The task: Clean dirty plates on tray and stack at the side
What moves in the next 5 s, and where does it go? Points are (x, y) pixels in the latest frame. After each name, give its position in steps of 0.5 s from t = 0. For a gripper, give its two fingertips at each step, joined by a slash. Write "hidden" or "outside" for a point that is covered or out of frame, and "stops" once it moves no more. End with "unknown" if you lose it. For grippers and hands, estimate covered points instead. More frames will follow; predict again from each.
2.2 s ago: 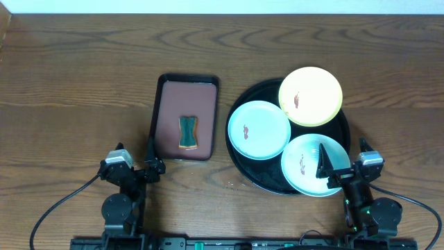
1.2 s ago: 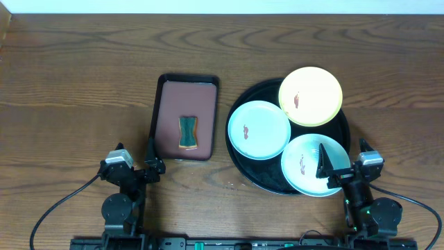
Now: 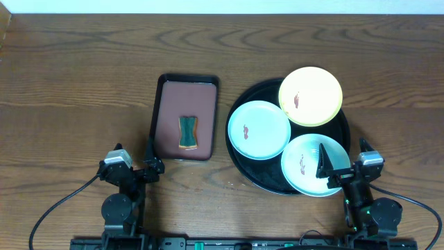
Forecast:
green and orange sponge: (188, 133) (188, 133) (188, 133) (188, 133) (188, 133) (188, 133) (189, 133) (189, 134) (189, 135) (189, 129) (189, 124)
robot's left gripper: (121, 146)/(149, 139) (113, 131)/(144, 127) (123, 103)/(156, 97) (161, 115)/(187, 109) (172, 133)/(188, 130) (181, 133)/(190, 132) (180, 121)/(193, 119) (177, 122)/(195, 121) (183, 146)/(196, 145) (187, 133)/(192, 132) (182, 121)/(194, 120)
robot's right gripper: (321, 144)/(359, 139) (325, 139)/(364, 131) (325, 89)/(361, 86) (310, 87)/(337, 90) (284, 111)/(302, 111) (282, 112)/(301, 112) (282, 111)/(301, 111) (282, 111)/(302, 111) (282, 111)/(303, 111) stops

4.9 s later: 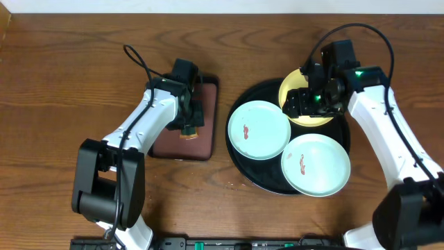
green and orange sponge: (189, 124) (189, 127) (195, 117) (233, 112) (250, 122) (244, 128) (253, 114) (266, 111) (258, 113) (250, 115) (253, 122)
light blue plate: (316, 165) (316, 165) (316, 165) (316, 165) (316, 165) (313, 166) (304, 170) (305, 169) stops
robot's left gripper: (181, 123)/(197, 121) (187, 128)/(188, 128) (188, 112)/(189, 112) (234, 106)/(235, 106) (260, 128)/(261, 128) (232, 129)/(233, 129) (254, 111)/(255, 110) (261, 114)/(263, 114) (228, 122)/(229, 122) (234, 119)/(235, 119) (255, 129)/(257, 129)
robot's right gripper: (283, 110)/(307, 110) (282, 115)/(298, 115) (283, 129)/(289, 130) (286, 127)/(286, 127) (286, 127)/(286, 127) (285, 128)/(285, 128) (285, 129)/(285, 129) stops

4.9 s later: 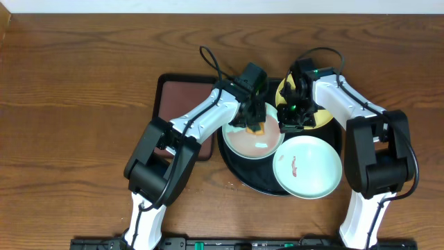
green and orange sponge: (255, 121) (244, 127) (243, 114) (243, 101) (206, 107) (197, 108) stops
light blue plate: (253, 130) (254, 129) (254, 125) (254, 122) (255, 129) (254, 128) (246, 119) (222, 81) (209, 79) (197, 76) (190, 78)
yellow plate: (307, 99) (310, 102) (314, 106) (316, 108) (311, 103) (311, 101) (312, 100) stops
light blue plate: (307, 167) (305, 170) (298, 172) (295, 172) (305, 171) stops
robot's left gripper: (255, 121)/(256, 121) (242, 145)/(243, 145) (229, 109)/(230, 109) (231, 96)/(232, 96) (190, 85)/(193, 85) (177, 121)/(183, 120) (141, 111)/(170, 100) stops
robot's right gripper: (283, 131)/(283, 131) (283, 131)/(283, 131) (282, 130)/(282, 130) (282, 130)/(282, 130) (284, 130)/(284, 130) (281, 123)/(284, 124) (279, 116)/(279, 116) (240, 76)/(240, 76) (219, 74)/(219, 74) (222, 56)/(222, 56) (216, 58)/(216, 58)

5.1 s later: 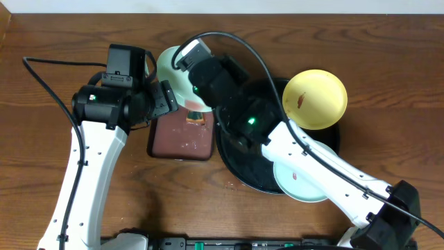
light blue plate: (190, 78) (193, 77) (195, 76) (194, 74) (203, 70) (219, 74) (310, 59) (413, 96) (402, 124) (400, 119) (400, 118)
robot's right gripper: (214, 59)/(214, 59) (215, 57)/(215, 57) (215, 57)/(215, 57) (213, 54)/(213, 54) (217, 53)/(217, 53) (230, 74)/(230, 74) (365, 59)/(365, 59) (443, 125)/(443, 125) (435, 130)/(442, 140) (372, 87)/(384, 94) (346, 95)/(355, 96)

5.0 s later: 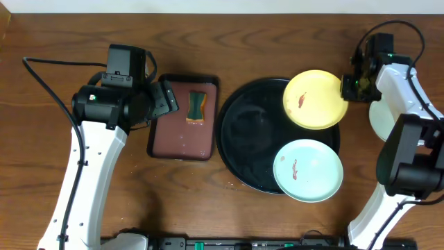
green and orange sponge: (196, 107) (196, 107) (196, 107) (196, 107) (196, 107) (196, 107) (196, 110) (194, 116) stops
yellow plate: (316, 99) (297, 99) (261, 111) (264, 114) stops
robot's left gripper: (140, 111)/(170, 99) (140, 111)/(170, 99) (140, 111)/(170, 99) (140, 111)/(170, 99) (141, 110)/(176, 95) (176, 109)/(200, 103) (195, 119)/(196, 119) (188, 110)/(202, 111) (195, 109)/(197, 109) (181, 108)/(196, 108) (192, 122)/(193, 122)
robot's right gripper: (347, 97)/(352, 97) (327, 90)/(327, 90) (293, 109)/(293, 109) (288, 108)/(300, 107) (291, 114)/(294, 114) stops

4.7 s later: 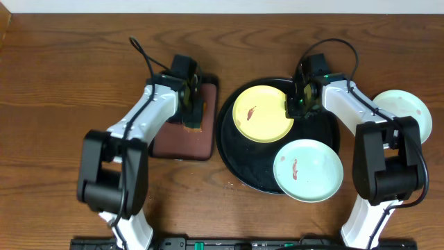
green and orange sponge: (194, 117) (193, 120) (208, 90) (250, 101) (258, 108) (250, 113) (261, 120) (248, 117) (246, 107) (257, 104) (271, 103)
robot's left gripper: (183, 117)/(196, 117) (191, 124)/(192, 124) (205, 89)/(206, 89) (254, 102)/(255, 102) (262, 114)/(263, 114) (234, 112)/(236, 112) (261, 119)/(263, 119) (243, 129)/(245, 129) (234, 106)/(235, 106) (250, 102)/(251, 102) (274, 104)/(276, 103)

